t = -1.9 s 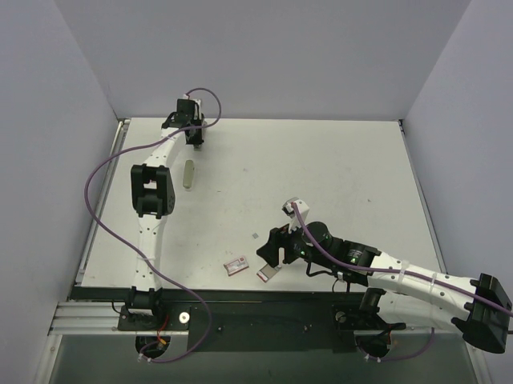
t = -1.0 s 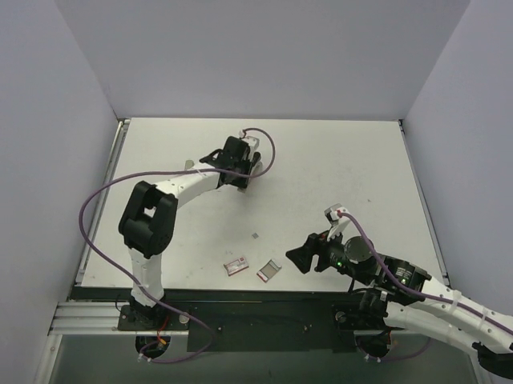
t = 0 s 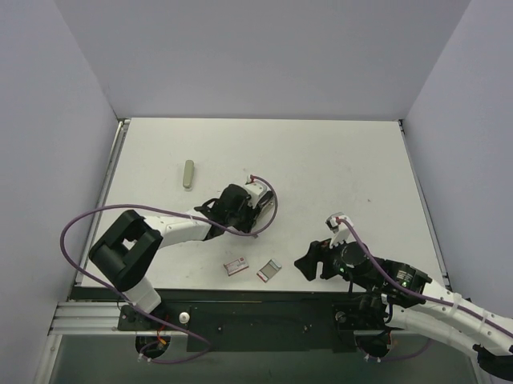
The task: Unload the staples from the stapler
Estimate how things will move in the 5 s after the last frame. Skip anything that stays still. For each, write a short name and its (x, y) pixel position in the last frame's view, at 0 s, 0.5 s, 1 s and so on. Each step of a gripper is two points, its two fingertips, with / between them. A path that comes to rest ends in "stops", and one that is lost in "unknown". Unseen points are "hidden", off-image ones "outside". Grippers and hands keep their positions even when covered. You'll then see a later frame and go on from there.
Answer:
grey and black stapler: (259, 212) (258, 213) (258, 213) (258, 213) (258, 213) (259, 212) (261, 209) (270, 201) (269, 224) (265, 248) (259, 267)
robot's left gripper: (244, 216)/(256, 224) (259, 184)/(279, 200) (267, 183)/(284, 200) (263, 184)/(278, 198) (265, 187)/(275, 197) (267, 193)/(273, 199) (265, 196)/(271, 202) (268, 178)/(275, 184) (264, 199)/(269, 204) (257, 223)/(259, 229) (254, 240)/(254, 248)
robot's right gripper: (296, 263)/(311, 256) (296, 262)/(312, 256) (299, 265)/(315, 258) (298, 266)/(314, 260) (295, 266)/(311, 260) (295, 267)/(310, 260) (296, 264)/(311, 257) (301, 247)/(317, 237) (291, 255)/(304, 236) (280, 251)/(290, 229) (267, 240)/(274, 222)

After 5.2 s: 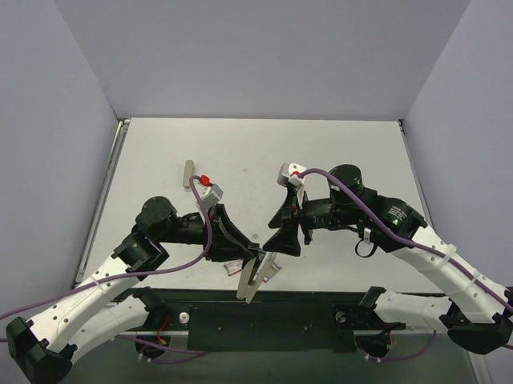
grey and black stapler: (256, 276) (254, 277) (253, 279) (250, 281) (252, 284) (253, 284) (253, 279) (258, 265) (261, 248) (261, 238) (261, 234)
robot's left gripper: (254, 246)/(253, 254) (253, 248)/(252, 256) (253, 250)/(252, 258) (253, 252)/(252, 260) (252, 255)/(252, 262) (251, 252)/(251, 260) (255, 248)/(255, 256) (258, 239)/(259, 246) (258, 221)/(263, 227) (258, 212)/(263, 218) (257, 207)/(263, 213)
robot's right gripper: (263, 246)/(267, 228) (261, 253)/(262, 239) (260, 264)/(260, 255) (258, 263)/(258, 260) (266, 272)/(266, 269) (271, 274)/(271, 272) (270, 273)/(273, 262) (279, 246)/(285, 236) (277, 217)/(277, 217) (268, 206)/(268, 206) (270, 206)/(270, 206)

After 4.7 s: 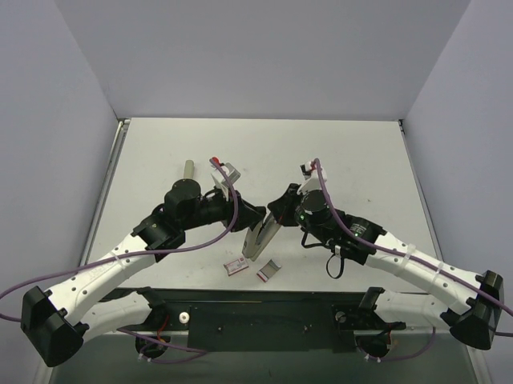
grey and black stapler: (261, 235) (261, 233) (257, 227) (256, 218) (262, 210) (265, 202) (264, 200) (264, 197) (268, 190) (262, 189) (250, 194)
robot's left gripper: (257, 209)/(263, 215) (259, 207)/(265, 212) (258, 193)/(265, 199) (259, 171)/(267, 176) (268, 166)/(275, 170) (278, 153)/(286, 157) (285, 154)/(293, 158) (285, 151)/(293, 155) (277, 142)/(285, 147) (262, 146)/(270, 151) (245, 151)/(254, 154)
robot's right gripper: (269, 205)/(269, 205) (271, 206)/(271, 206) (279, 217)/(279, 217) (270, 222)/(270, 222) (265, 220)/(265, 220) (265, 204)/(265, 204) (261, 204)/(261, 204) (262, 205)/(262, 205) (275, 199)/(275, 199) (299, 203)/(299, 203) (277, 237)/(277, 237)

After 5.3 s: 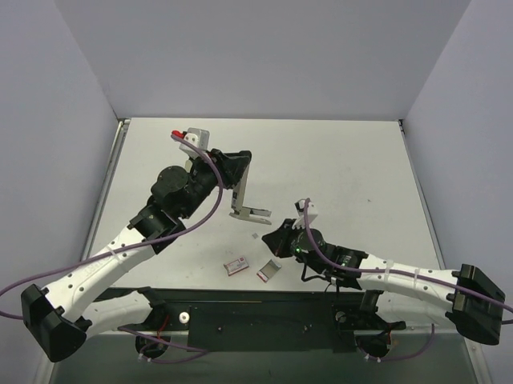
grey and black stapler: (247, 197) (247, 204) (250, 216) (256, 225) (248, 223) (249, 226) (267, 240) (267, 253) (266, 262) (265, 271) (258, 272)
robot's left gripper: (238, 154)/(248, 156) (233, 171)/(241, 172) (240, 195)/(247, 197) (250, 199)/(256, 201) (257, 194)/(262, 197) (265, 208)/(269, 213) (264, 216)/(268, 221) (265, 225)/(269, 231) (265, 234)/(266, 241) (263, 243)/(262, 251) (260, 245)/(259, 254)
robot's right gripper: (263, 237)/(263, 237) (260, 224)/(260, 224) (259, 206)/(259, 206) (269, 206)/(269, 206) (253, 219)/(253, 219) (228, 237)/(228, 237) (238, 236)/(238, 236) (275, 231)/(275, 231) (289, 258)/(289, 258) (273, 273)/(273, 273) (257, 272)/(257, 272)

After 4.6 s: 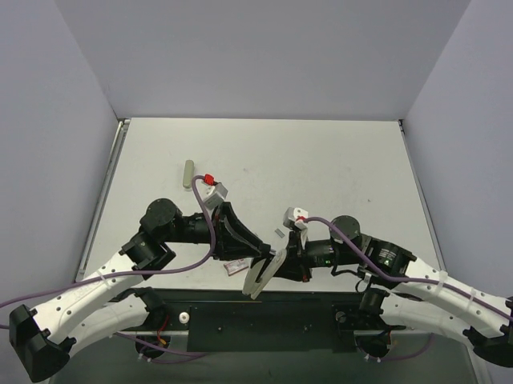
grey and black stapler: (264, 272) (256, 272) (257, 278) (257, 268) (262, 252) (259, 227) (238, 191) (228, 174) (226, 168) (224, 176) (224, 176)
robot's left gripper: (263, 244)/(262, 252) (260, 247)/(258, 256) (260, 255)/(257, 265) (260, 245)/(259, 255) (264, 235)/(266, 244) (254, 200)/(262, 206) (231, 167)/(241, 168) (220, 151)/(229, 151) (221, 148)/(229, 148) (219, 157)/(230, 157) (211, 146)/(234, 146)
robot's right gripper: (267, 273)/(267, 273) (256, 275)/(256, 275) (259, 283)/(259, 283) (259, 269)/(259, 269) (276, 249)/(276, 249) (297, 229)/(298, 228) (294, 237)/(304, 233) (285, 243)/(298, 239) (280, 246)/(293, 242) (279, 248)/(293, 243) (275, 240)/(291, 234)

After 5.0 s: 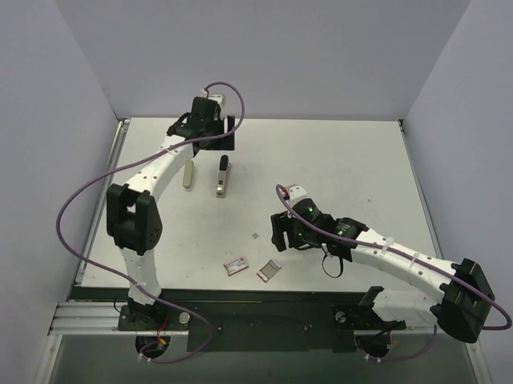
robot's left gripper: (211, 145)/(234, 145) (205, 177)/(229, 178) (181, 201)/(205, 202) (182, 213)/(206, 214) (180, 214)/(203, 215) stops
robot's right gripper: (274, 240)/(290, 233) (273, 236)/(287, 227) (275, 235)/(288, 227) (274, 236)/(284, 230) (274, 234)/(279, 230) (275, 235)/(281, 230) (277, 233)/(279, 232) (278, 235)/(279, 235) (271, 245)/(272, 245) (267, 261)/(268, 260) (265, 267)/(266, 266)

